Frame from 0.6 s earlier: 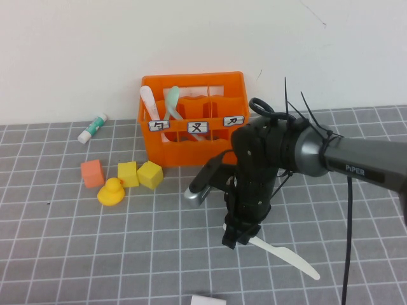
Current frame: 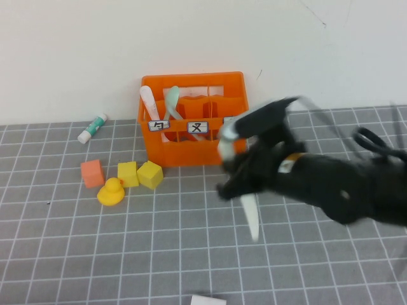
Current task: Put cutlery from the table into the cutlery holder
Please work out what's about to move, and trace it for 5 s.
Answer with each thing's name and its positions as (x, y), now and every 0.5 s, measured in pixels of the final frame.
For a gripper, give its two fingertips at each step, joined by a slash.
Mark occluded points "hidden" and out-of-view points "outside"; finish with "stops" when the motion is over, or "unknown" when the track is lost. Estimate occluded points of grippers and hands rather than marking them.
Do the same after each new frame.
white plastic knife: (242, 189) (238, 148) (234, 107) (229, 91) (229, 108) (237, 113) stops
robot's right gripper: (225, 169)/(235, 163) (246, 33)/(260, 28) (220, 45)/(231, 41) (221, 64)/(234, 58) (220, 57)/(236, 50) (305, 86)/(309, 84) outside outside outside outside outside

